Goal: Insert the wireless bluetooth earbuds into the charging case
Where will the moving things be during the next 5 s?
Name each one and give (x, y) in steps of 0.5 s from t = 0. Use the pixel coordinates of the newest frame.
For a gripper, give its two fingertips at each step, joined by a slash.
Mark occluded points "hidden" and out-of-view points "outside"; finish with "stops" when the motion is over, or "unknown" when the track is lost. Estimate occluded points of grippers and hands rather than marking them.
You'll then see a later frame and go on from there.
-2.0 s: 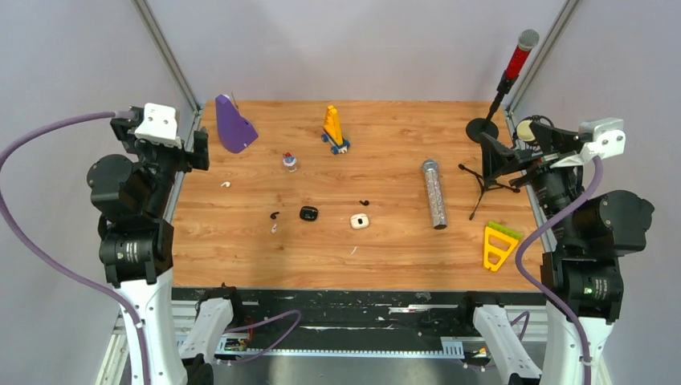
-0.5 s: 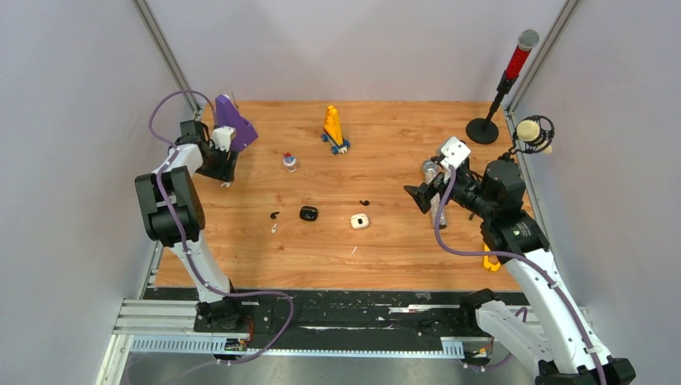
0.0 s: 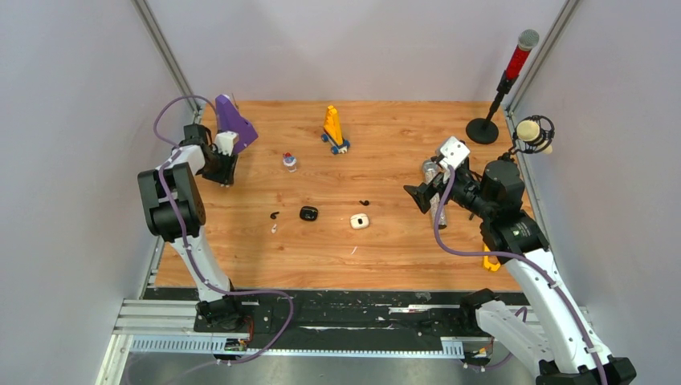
white ear-hook earbud: (226, 184) hidden hidden hidden hidden hidden hidden hidden hidden (337, 188) (337, 188)
robot's left gripper: (222, 180)/(233, 183) (221, 180)/(235, 185) (223, 183)/(233, 186) (226, 185)/(230, 187) (261, 190)/(265, 193) (326, 186)/(329, 191) (328, 176)/(342, 196) (305, 192)/(321, 212) (266, 188)/(285, 203) (268, 208)/(277, 214) (272, 211)/(275, 213)

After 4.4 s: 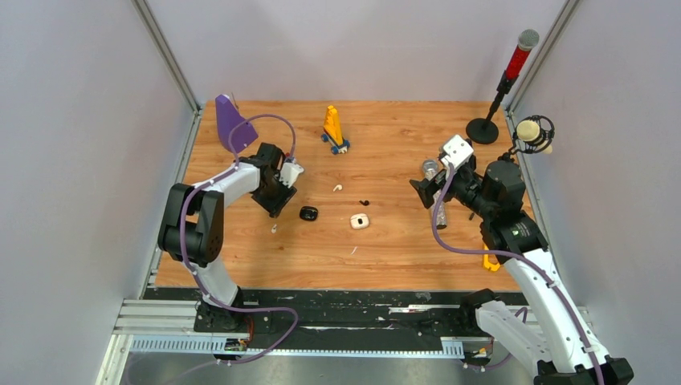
black earbud: (275, 215) hidden hidden hidden hidden (350, 178) (350, 178) (350, 178) (350, 178) (350, 178) hidden
robot's left gripper: (267, 207)/(278, 215) (271, 211)/(275, 213) (289, 191)/(292, 194) (342, 177)/(346, 182) (320, 178)/(336, 198) (258, 217)/(277, 234) (265, 218)/(279, 231) (270, 224)/(277, 230) (273, 224)/(277, 227) (325, 178)/(328, 182) (357, 180)/(364, 190)

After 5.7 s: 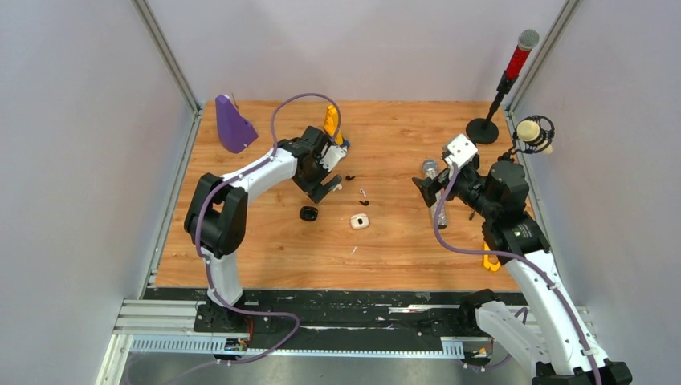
black charging case: (309, 214) (309, 214) (309, 214) (309, 214) (311, 205) (327, 193) (340, 189) stops
robot's left gripper: (302, 183)/(320, 201) (301, 192)/(320, 210) (295, 206)/(312, 223) (301, 208)/(313, 222) (303, 211)/(312, 221) (323, 167)/(331, 181) (339, 176)/(346, 191) (344, 182)/(350, 197) (343, 185)/(348, 201) (341, 184)/(346, 200) (338, 178)/(348, 206)
robot's right gripper: (413, 178)/(441, 153) (413, 178)/(442, 153) (413, 179)/(441, 153) (413, 179)/(441, 153) (403, 181)/(428, 156) (374, 167)/(389, 157) (351, 175)/(361, 171) (345, 181)/(351, 180) (342, 186)/(346, 185) stops

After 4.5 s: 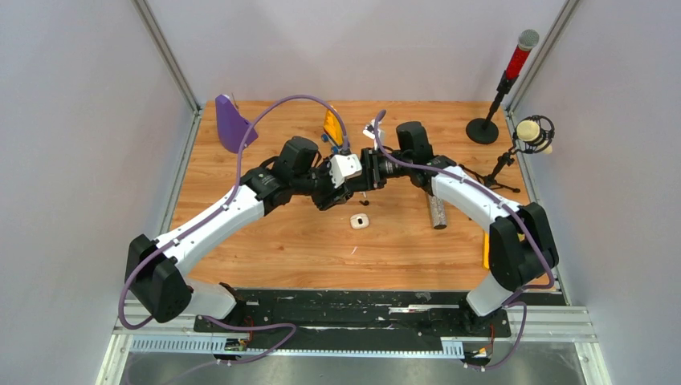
black charging case: (344, 194) (344, 193) (354, 190) (360, 196) (354, 201) stops
robot's left gripper: (340, 185)/(346, 200) (338, 178)/(348, 206) (329, 167)/(338, 193) (351, 190)/(347, 211) (359, 201)/(354, 218) (359, 201)/(355, 218) (358, 204)/(357, 210) (356, 206)/(356, 211) (354, 209)/(353, 215) stops
robot's right gripper: (342, 189)/(346, 188) (342, 189)/(344, 189) (354, 191)/(356, 188) (361, 198)/(361, 192) (355, 202)/(355, 196) (354, 199)/(354, 192) (354, 198)/(353, 192) (354, 200)/(354, 186) (355, 198)/(356, 183) (352, 202)/(353, 185) (350, 203)/(352, 184)

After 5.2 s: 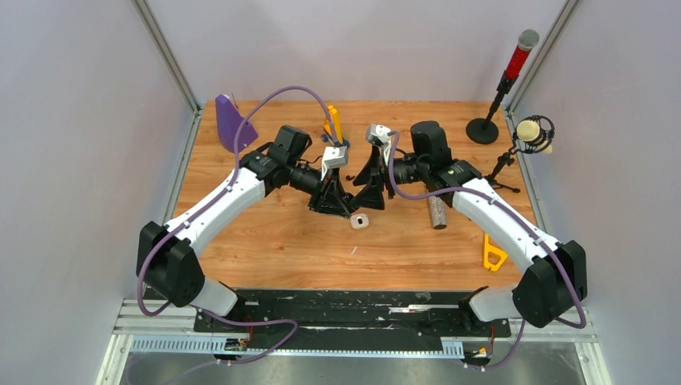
black charging case: (350, 201) (350, 199) (350, 198) (351, 198) (351, 197) (350, 196) (342, 185) (318, 176) (298, 180) (294, 174) (290, 169)
robot's left gripper: (352, 210)/(351, 216) (352, 210)/(351, 216) (352, 211)/(351, 217) (352, 211)/(351, 217) (352, 210)/(351, 216) (352, 209)/(351, 215) (343, 196)/(343, 201) (322, 185)/(322, 191) (303, 190)/(302, 197) (303, 189)/(302, 196) (296, 172)/(296, 178)
robot's right gripper: (350, 202)/(353, 183) (353, 198)/(357, 178) (354, 195)/(359, 175) (357, 195)/(362, 170) (355, 194)/(361, 171) (354, 194)/(361, 171) (361, 191)/(370, 161) (355, 176)/(369, 160) (348, 174)/(358, 159) (347, 183)/(355, 168) (351, 177)/(361, 161)

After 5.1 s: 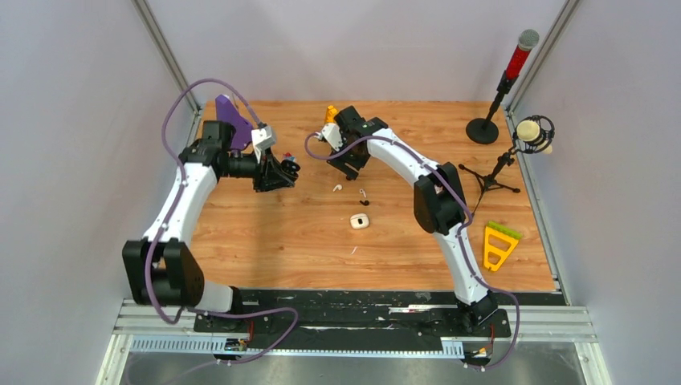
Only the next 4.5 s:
black charging case: (288, 167) (290, 171) (293, 177) stops
robot's left gripper: (294, 178)/(295, 183) (297, 167)/(299, 173) (298, 176)/(298, 184) (299, 191)/(299, 199) (303, 189)/(303, 196) stops
robot's right gripper: (354, 176)/(365, 158) (356, 164)/(370, 148) (341, 181)/(351, 169) (343, 180)/(353, 169) (352, 169)/(364, 158) (358, 177)/(369, 165) (352, 183)/(363, 171) (342, 183)/(352, 171) (349, 179)/(357, 171) (349, 177)/(356, 167)

